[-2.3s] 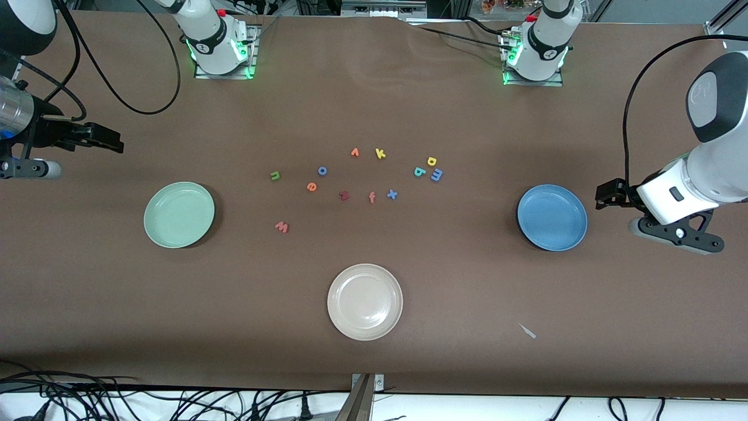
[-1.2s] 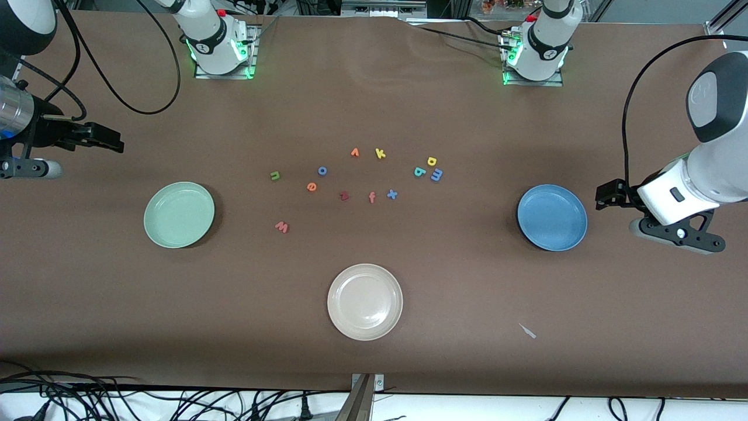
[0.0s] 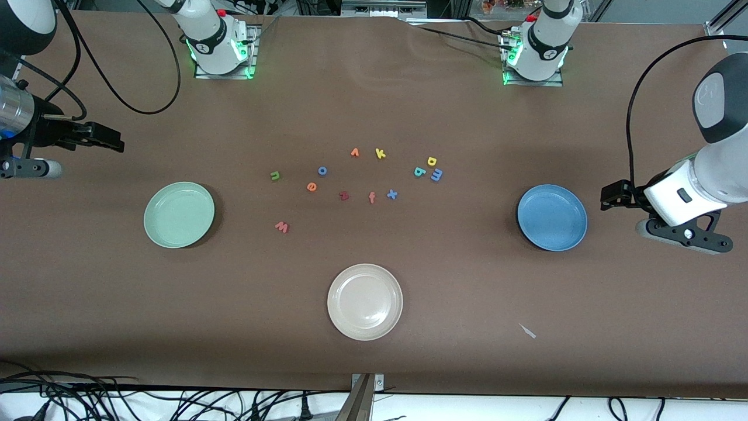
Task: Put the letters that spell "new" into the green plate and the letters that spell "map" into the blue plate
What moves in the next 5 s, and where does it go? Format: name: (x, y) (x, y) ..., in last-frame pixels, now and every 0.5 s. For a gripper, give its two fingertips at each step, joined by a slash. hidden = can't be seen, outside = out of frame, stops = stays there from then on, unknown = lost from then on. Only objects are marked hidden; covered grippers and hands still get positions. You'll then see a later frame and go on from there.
robot's left gripper: (604, 206)/(649, 216) (604, 205)/(649, 216) (604, 205)/(649, 216) (604, 205)/(648, 216) (603, 205)/(647, 216) (603, 205)/(646, 216) (602, 206)/(646, 216) (601, 204)/(645, 215) (594, 201)/(637, 212) (530, 192)/(568, 199) (492, 182)/(526, 184)
robot's right gripper: (78, 146)/(121, 148) (78, 146)/(122, 148) (78, 146)/(122, 148) (78, 146)/(122, 148) (78, 146)/(122, 148) (78, 146)/(122, 148) (79, 146)/(122, 147) (79, 145)/(122, 147) (84, 146)/(127, 147) (158, 168)/(198, 166) (218, 189)/(252, 194)

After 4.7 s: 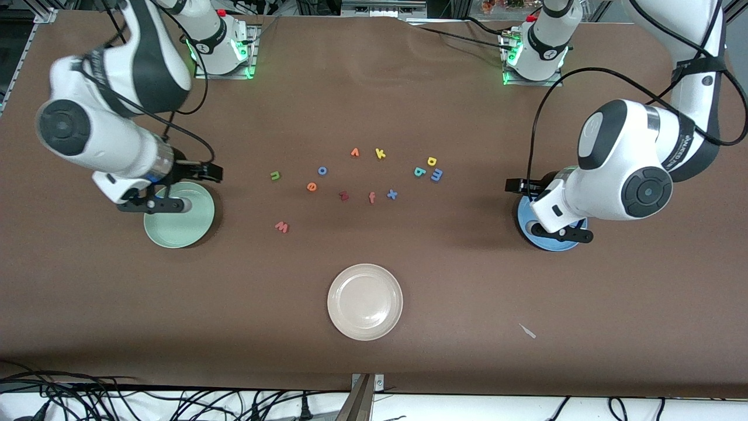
pink letter w: (282, 227) (282, 227) (282, 227) (282, 227) hidden hidden hidden hidden hidden (192, 201) hidden
robot's left gripper: (512, 187)/(548, 193) (477, 184)/(510, 184) (442, 193)/(472, 186) (438, 195)/(463, 178) (430, 194)/(451, 174) (426, 186)/(446, 167) (428, 187)/(446, 168) (427, 184)/(442, 169) (428, 182)/(439, 171) (430, 181)/(439, 172) (440, 182)/(450, 173)
robot's right gripper: (178, 178)/(216, 178) (234, 195)/(265, 202) (255, 212)/(282, 223) (264, 218)/(291, 229) (268, 222)/(293, 233) (274, 225)/(289, 232) (276, 227)/(287, 232) (254, 220)/(267, 224) (198, 200)/(212, 201) (178, 195)/(198, 196) (190, 194)/(221, 196)

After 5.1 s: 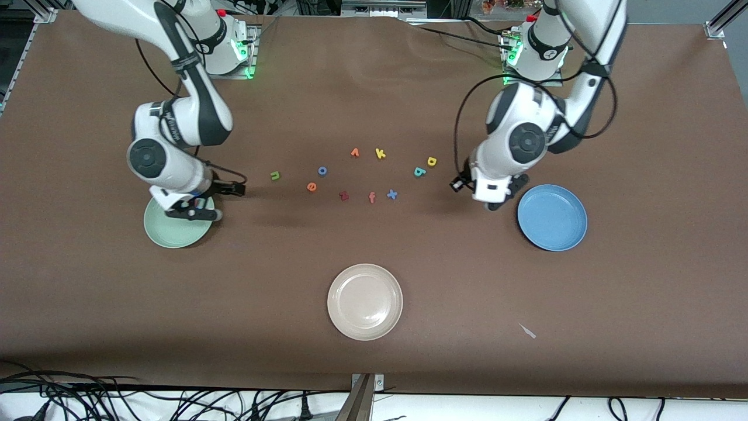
green letter n: (275, 175) (275, 175) hidden hidden hidden hidden hidden hidden hidden (200, 208) hidden
robot's left gripper: (456, 183)/(466, 174) (532, 201)/(545, 195) (556, 206)/(569, 202) (560, 210)/(582, 203) (543, 216)/(571, 206) (502, 201)/(531, 192) (450, 184)/(479, 174) (425, 171)/(452, 160) (422, 166)/(448, 155) stops
robot's right gripper: (208, 191)/(239, 193) (242, 186)/(273, 184) (257, 176)/(286, 170) (258, 175)/(284, 167) (264, 176)/(282, 170) (269, 176)/(280, 173) (271, 177)/(279, 175) (229, 190)/(238, 188) (188, 200)/(199, 200) (186, 206)/(217, 206) (241, 196)/(270, 205)

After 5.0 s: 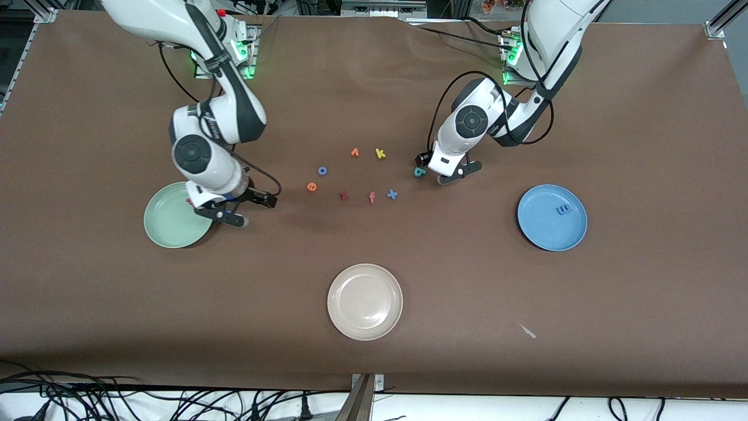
orange letter e: (311, 186) hidden hidden hidden hidden hidden hidden (191, 216) stops
robot's left gripper: (423, 163)/(446, 154) (423, 164)/(445, 155) (426, 163)/(441, 157) (428, 162)/(437, 158) (428, 162)/(437, 158) (437, 171)/(445, 167) (482, 199)/(491, 194) (550, 212)/(559, 209) (546, 213)/(556, 210) (537, 222)/(564, 214) (485, 214)/(513, 201)
robot's right gripper: (240, 196)/(269, 205) (287, 190)/(312, 203) (300, 183)/(324, 197) (309, 189)/(321, 196) (307, 192)/(315, 196) (249, 200)/(258, 203) (192, 203)/(202, 204) (167, 206)/(184, 209) (178, 200)/(212, 204) (176, 186)/(213, 190) (168, 178)/(206, 180)

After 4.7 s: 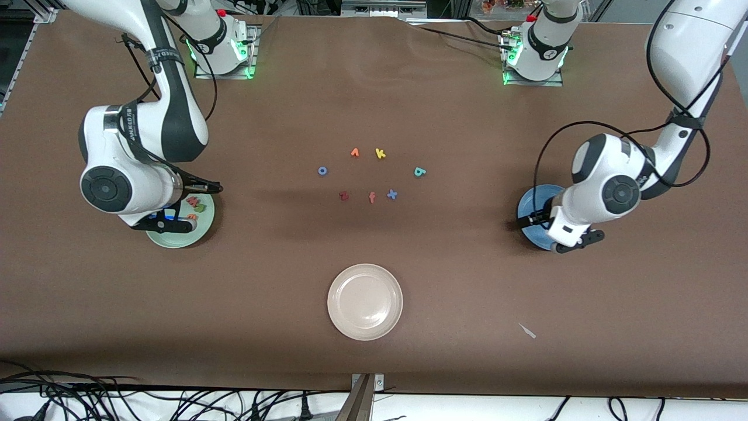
robot's left gripper: (524, 222)/(552, 212) (459, 206)/(486, 193) (416, 190)/(438, 173) (409, 185)/(429, 166) (412, 184)/(428, 163) (409, 181)/(423, 162) (412, 182)/(422, 167) (415, 180)/(420, 173) (429, 202)/(435, 195) (499, 222)/(506, 215) (544, 219)/(553, 215)
robot's right gripper: (174, 182)/(211, 186) (164, 175)/(202, 175) (106, 156)/(148, 158) (78, 147)/(121, 152) stops

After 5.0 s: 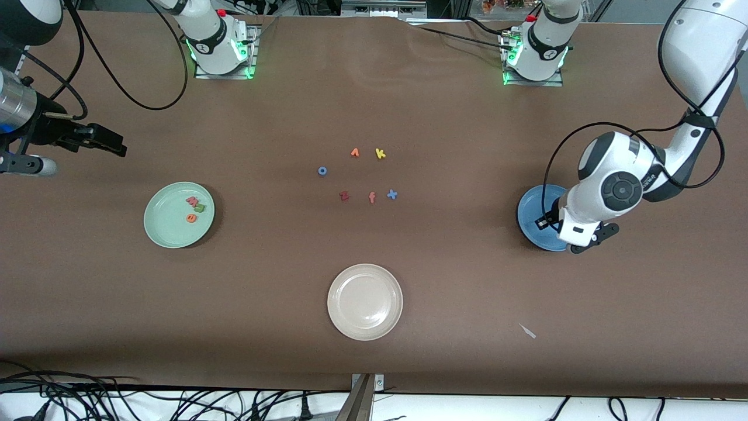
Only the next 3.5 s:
robot's left gripper: (544, 219)/(552, 215) (539, 216)/(548, 212) (534, 226)/(558, 214) (550, 245)/(578, 230) (586, 241)/(622, 230) (598, 223)/(639, 222) (612, 218)/(653, 216) (599, 228)/(639, 228)

